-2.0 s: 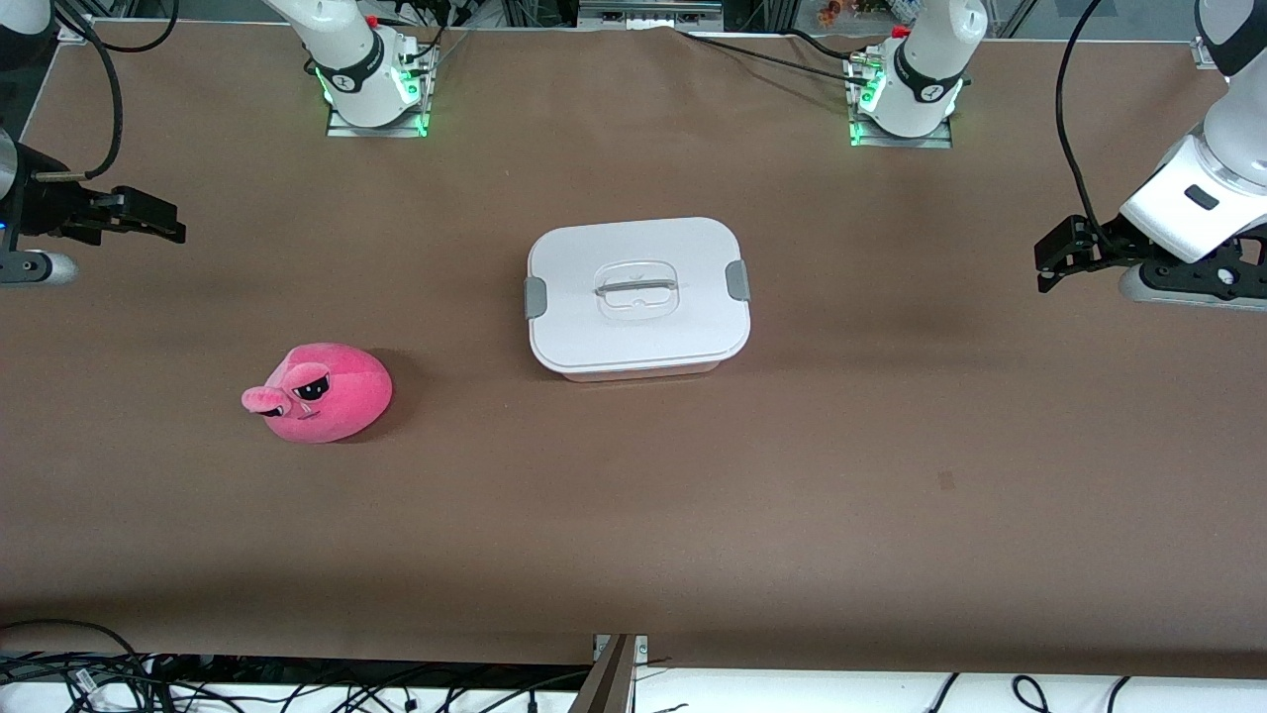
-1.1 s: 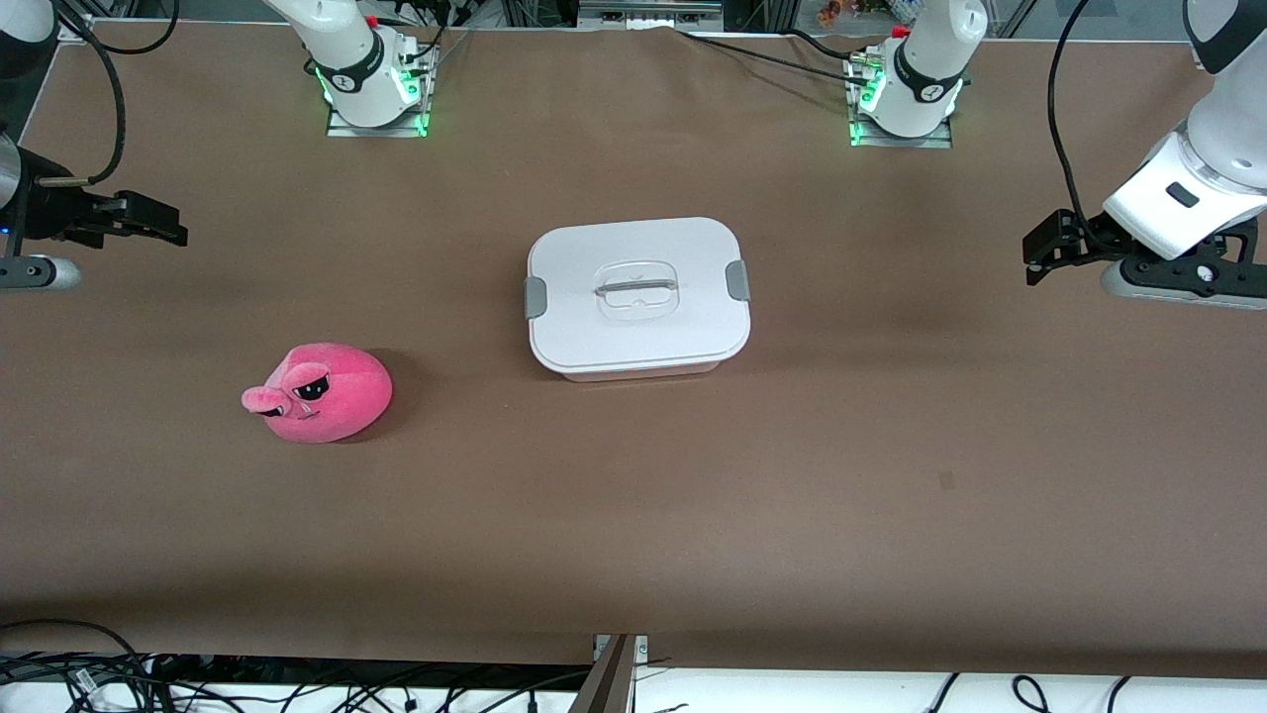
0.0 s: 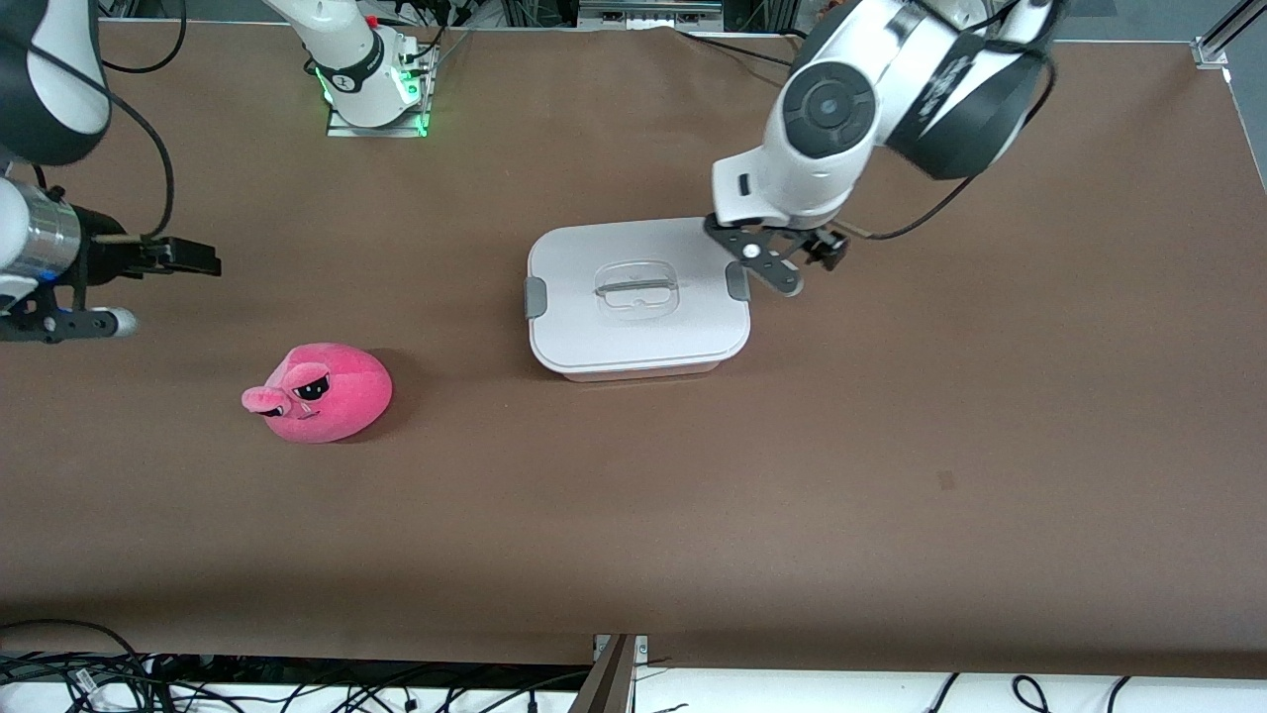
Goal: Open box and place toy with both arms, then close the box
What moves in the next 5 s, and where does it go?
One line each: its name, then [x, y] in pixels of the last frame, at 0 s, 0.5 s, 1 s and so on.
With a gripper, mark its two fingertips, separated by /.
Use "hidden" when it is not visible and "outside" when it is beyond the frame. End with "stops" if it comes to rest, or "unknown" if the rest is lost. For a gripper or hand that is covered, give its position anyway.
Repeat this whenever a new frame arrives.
white box lid with handle: [637, 295] [637, 295] [637, 295] [637, 295] [636, 295] [649, 285] [709, 263] [883, 291] [966, 305] stops
pink plush toy: [323, 392] [324, 394] [325, 396] [327, 398] [331, 403] [337, 390] [358, 343] [466, 291] [537, 276] [558, 283] [584, 295]
robot's left gripper: [755, 217]/[807, 257] [678, 248]/[705, 303] [639, 253]/[659, 307] [636, 260]/[645, 304] [636, 284]/[637, 289] [634, 276]/[635, 280] [702, 247]/[703, 252] [902, 291]/[905, 295] [986, 303]/[989, 308] stops
robot's right gripper: [145, 272]/[216, 270] [202, 338]/[264, 324] [245, 367]/[300, 346] [279, 398]/[332, 374] [300, 404]/[322, 394] [313, 403]/[317, 401] [323, 344]/[328, 340] [453, 281]/[456, 276] [546, 258]/[549, 254] [570, 273]/[572, 269] [616, 268]/[639, 246]

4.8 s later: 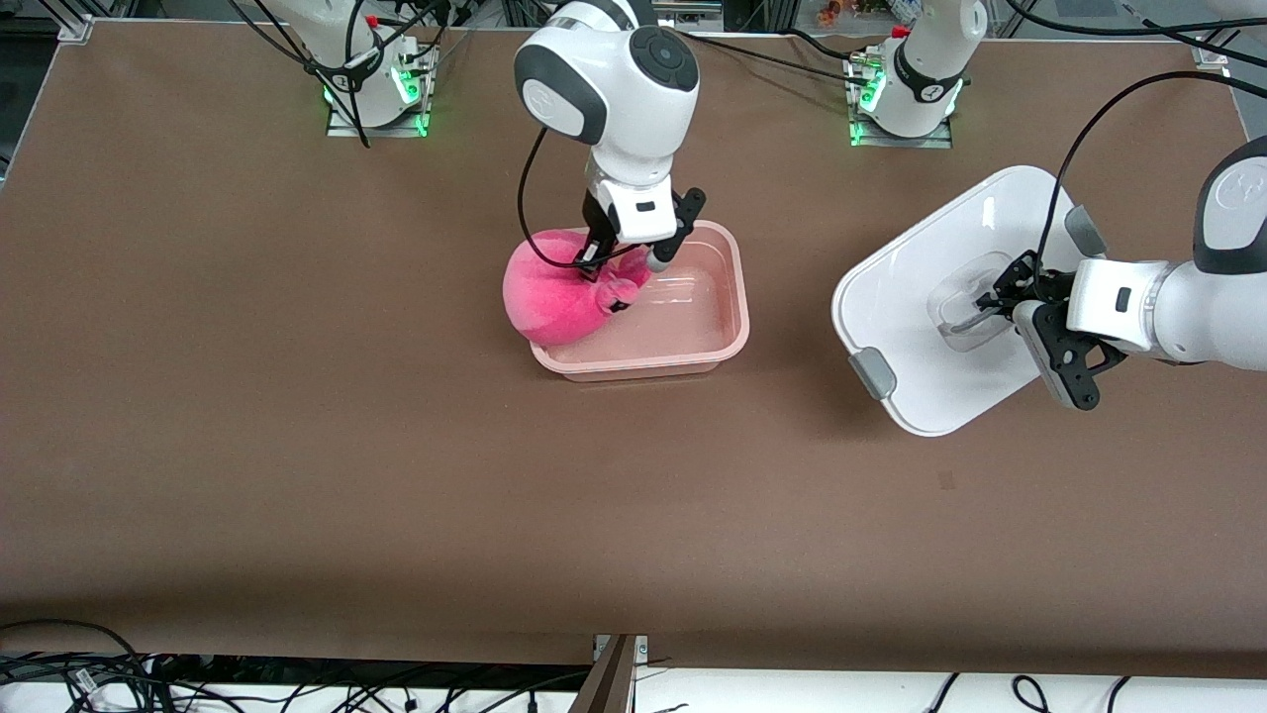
white box lid with handle: [968, 299] [954, 295] [895, 291] [754, 285] [632, 280] [638, 288] stops
pink plush toy: [568, 287] [602, 303] [624, 313] hidden hidden hidden hidden hidden hidden hidden hidden
robot's left gripper: [986, 300]/[988, 305] [983, 299]/[985, 304] [923, 282]/[925, 286] [732, 271]/[733, 277] [630, 272]/[630, 276] [640, 283]/[640, 287] stops
robot's right gripper: [592, 277]/[600, 264] [608, 262]/[654, 230] [391, 323]/[466, 309] [233, 327]/[313, 322] [138, 273]/[216, 275] [113, 232]/[193, 232] [83, 218]/[162, 214] [90, 227]/[168, 224] [92, 230]/[168, 228] stops

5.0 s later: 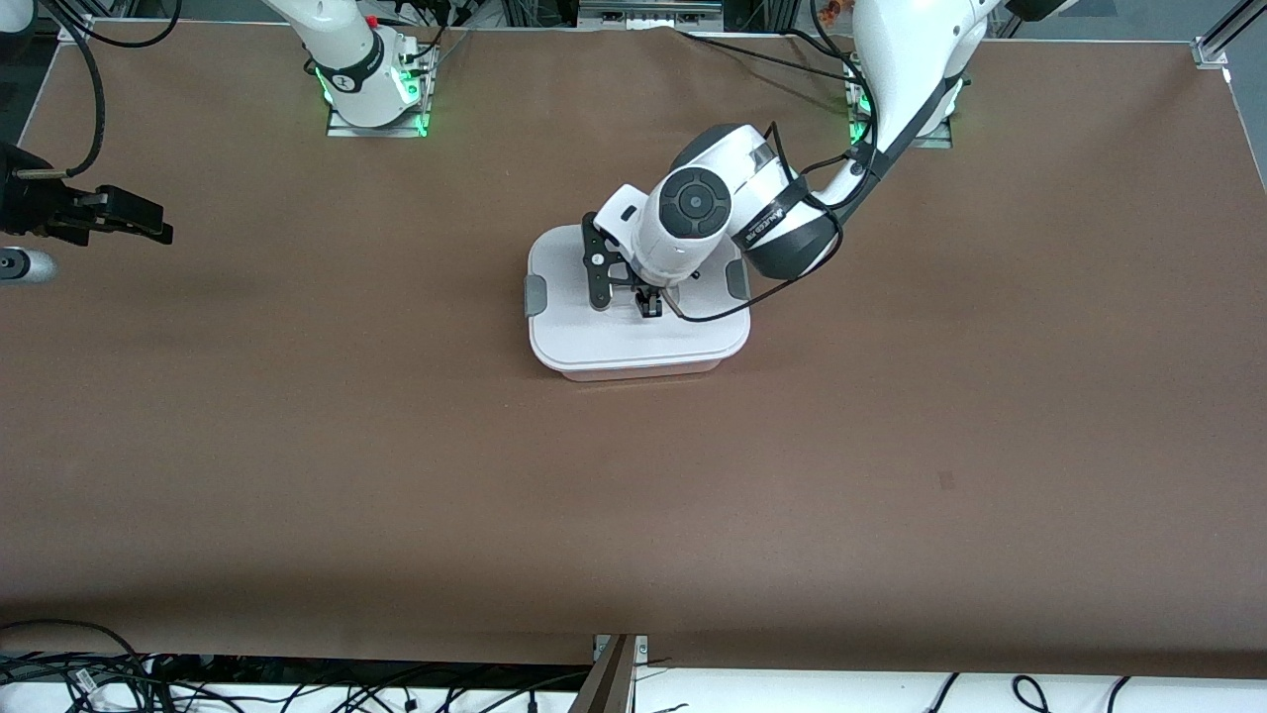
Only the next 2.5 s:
robot's left gripper: [638, 285]/[639, 289] [644, 276]/[647, 298] [711, 240]/[738, 300] [874, 243]/[930, 297] [985, 265]/[1066, 308] [1067, 284]/[1151, 293]

